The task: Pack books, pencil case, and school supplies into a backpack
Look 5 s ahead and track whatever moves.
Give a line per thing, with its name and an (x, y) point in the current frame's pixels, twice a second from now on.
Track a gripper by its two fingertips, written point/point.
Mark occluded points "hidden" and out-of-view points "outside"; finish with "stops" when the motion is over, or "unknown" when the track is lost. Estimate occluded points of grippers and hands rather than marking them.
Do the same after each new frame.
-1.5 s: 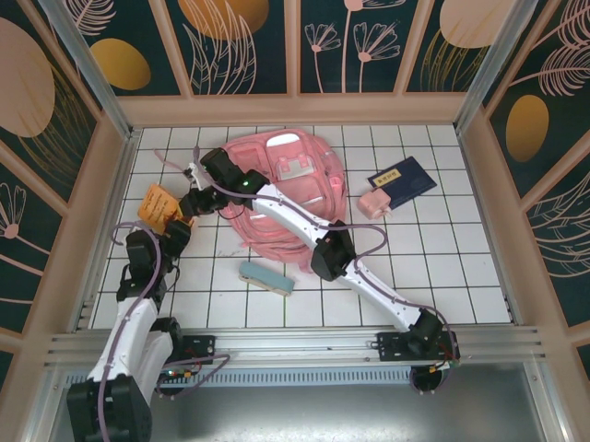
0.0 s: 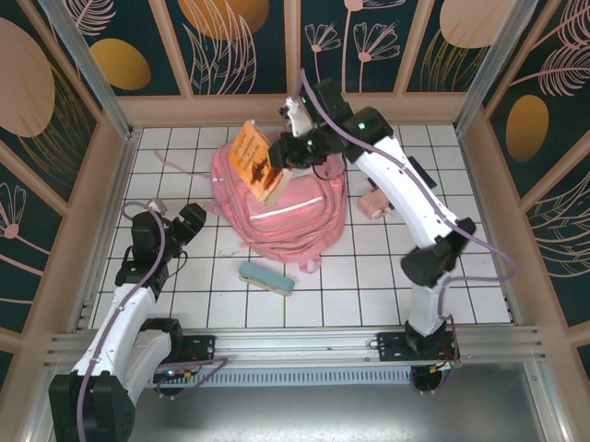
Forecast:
orange book: (260, 164) (303, 185) (347, 206) (364, 215) (361, 219) (344, 230) (317, 226) (307, 206) hidden hidden hidden
robot's left gripper: (185, 222)/(199, 205) (226, 203)/(243, 196) (286, 219)/(302, 223) (299, 229)/(314, 236) (303, 226)/(304, 227) (300, 187)/(301, 187) (298, 183)/(298, 183) (299, 188)/(300, 188) (302, 189)/(303, 189) (300, 186)/(301, 187) (297, 190)/(297, 191)
robot's right gripper: (268, 158)/(273, 157) (338, 198)/(341, 199) (376, 221)/(378, 223) (378, 222)/(379, 223) (376, 227)/(376, 228) (351, 242)/(351, 244) (330, 224)/(331, 225) (316, 194)/(317, 196) (292, 184)/(293, 187) (289, 179)/(296, 190) (326, 200)/(337, 210)

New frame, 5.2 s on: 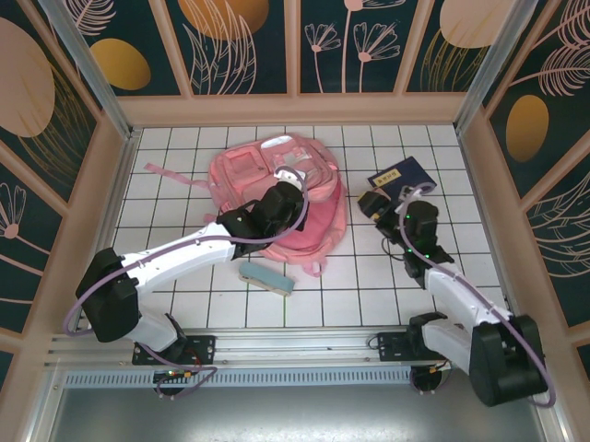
navy blue book: (402, 182) (402, 182) (402, 182) (402, 182) (402, 182) (404, 190) (404, 223) (404, 238) (405, 246) (401, 247) (395, 244)
pink pencil sharpener: hidden (374, 203) (374, 203) (374, 203) (374, 203) (371, 209) (362, 218) (360, 220) (360, 221) (360, 214) (360, 203)
robot's left gripper: (299, 196)/(300, 196) (293, 201)/(309, 204) (291, 201)/(307, 205) (282, 201)/(310, 207) (276, 206)/(309, 211) (276, 208)/(308, 213) (275, 213)/(307, 218) (296, 220)/(315, 223) (361, 255)/(362, 255) (378, 251)/(378, 251) (374, 228)/(374, 228)
robot's right gripper: (361, 194)/(374, 205) (380, 207)/(395, 223) (381, 187)/(397, 202) (392, 153)/(411, 168) (383, 136)/(405, 149) (379, 140)/(402, 152) (391, 178)/(413, 194) (401, 195)/(423, 213) (411, 209)/(432, 230) (410, 214)/(430, 235) (403, 223)/(421, 244)

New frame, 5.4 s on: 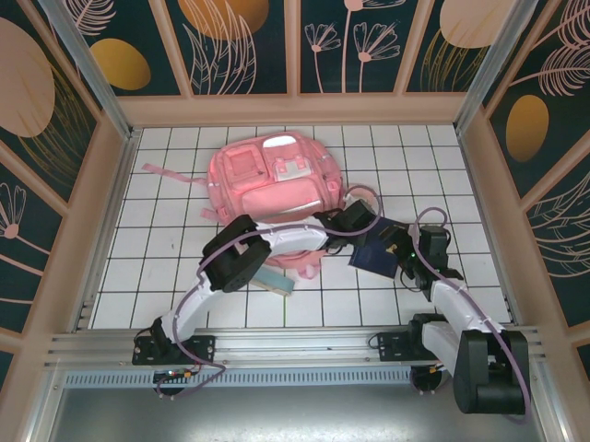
navy blue book: (379, 246) (373, 245) (370, 243) (370, 241) (371, 242) (372, 242) (373, 243) (376, 238) (371, 234) (367, 228) (364, 214)
robot's left gripper: (359, 228)/(360, 228) (349, 238)/(361, 240) (348, 238)/(364, 240) (342, 235)/(359, 237) (345, 236)/(362, 238) (350, 242)/(363, 242) (355, 246)/(367, 244) (365, 236)/(377, 234) (364, 242)/(367, 241) (356, 227)/(359, 227) (349, 209)/(351, 208)
robot's right gripper: (385, 233)/(403, 252) (390, 246)/(397, 253) (392, 250)/(392, 250) (391, 249)/(391, 249) (389, 248)/(390, 249) (392, 246)/(392, 246) (396, 244)/(396, 244) (390, 247)/(390, 247) (388, 248)/(390, 250) (378, 228)/(387, 238) (368, 208)/(372, 215)

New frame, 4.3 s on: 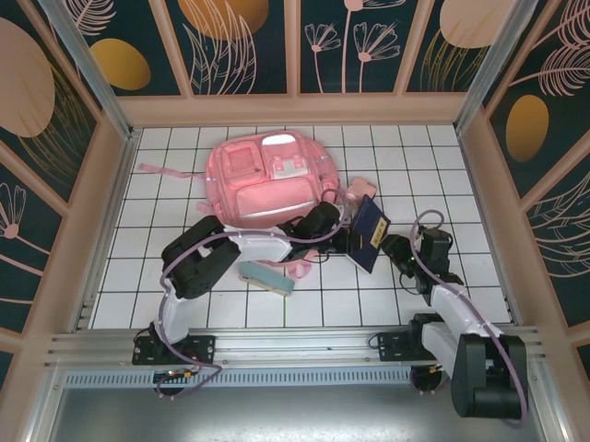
navy blue book: (368, 234) (365, 219) (363, 205) (362, 197) (362, 199) (362, 199) (361, 201) (369, 209) (375, 213) stops
robot's left gripper: (360, 240)/(363, 240) (348, 211)/(350, 210) (352, 208)/(353, 207) (352, 208)/(353, 207) (352, 208)/(354, 207) (352, 208)/(353, 207) (346, 212)/(351, 208) (309, 208)/(326, 209) (293, 221)/(308, 227) (295, 225)/(307, 231) (299, 226)/(310, 232)
robot's right gripper: (384, 239)/(392, 247) (371, 213)/(377, 221) (365, 206)/(368, 212) (362, 200)/(365, 209) (360, 199)/(363, 210) (362, 200)/(363, 205) (363, 204)/(363, 205) (373, 210)/(374, 211) (379, 219)/(380, 220) stops

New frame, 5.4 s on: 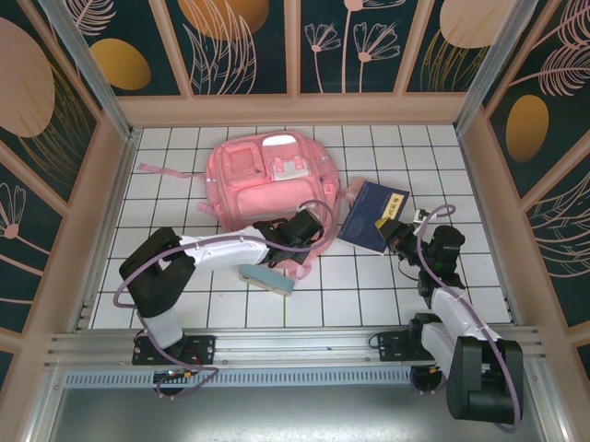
navy blue book: (373, 217) (373, 217) (372, 218) (349, 220) (327, 222) (327, 223) (327, 225) (319, 219) hidden hidden hidden
robot's left gripper: (295, 236)/(304, 241) (297, 237)/(298, 238) (297, 222)/(297, 222) (295, 198)/(295, 199) (296, 187)/(297, 187) (296, 222)/(312, 231) (306, 233)/(306, 233) (299, 199)/(300, 199) (299, 193)/(300, 193) stops
robot's right gripper: (378, 220)/(379, 221) (378, 220)/(378, 221) (376, 221)/(377, 222) (343, 234)/(344, 235) (326, 222)/(327, 223) (333, 224)/(334, 225) (332, 226)/(333, 227) (326, 222)/(327, 223) (303, 203)/(304, 204) (284, 183)/(289, 190) (309, 200)/(318, 209)

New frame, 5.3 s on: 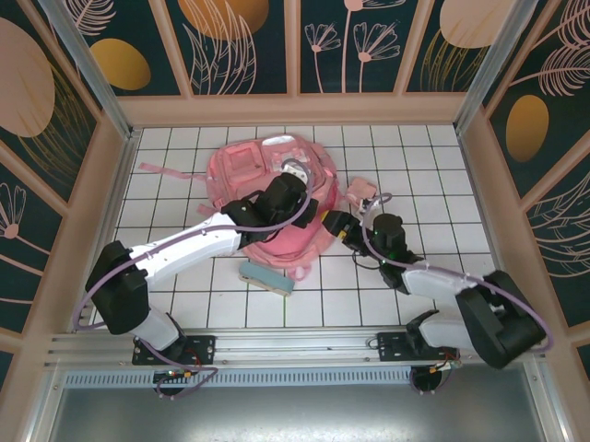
pink backpack: (271, 197) (271, 197) (273, 193) (275, 187) (277, 180) (278, 177) stops
robot's left gripper: (296, 194)/(312, 199) (243, 216)/(264, 214) (218, 251)/(234, 243) (244, 227)/(258, 220) (244, 212)/(259, 206) (226, 211)/(239, 203) (223, 209)/(236, 200) (225, 213)/(238, 205) (235, 219)/(246, 210) (241, 221)/(251, 210) (256, 212)/(256, 212)
robot's right gripper: (322, 213)/(333, 220) (307, 231)/(320, 232) (290, 239)/(303, 239) (301, 209)/(314, 211) (290, 212)/(305, 211) (258, 242)/(271, 238) (243, 228)/(254, 227) (251, 224)/(255, 224) (259, 225)/(259, 225) (258, 225)/(258, 225) (260, 230)/(260, 230)

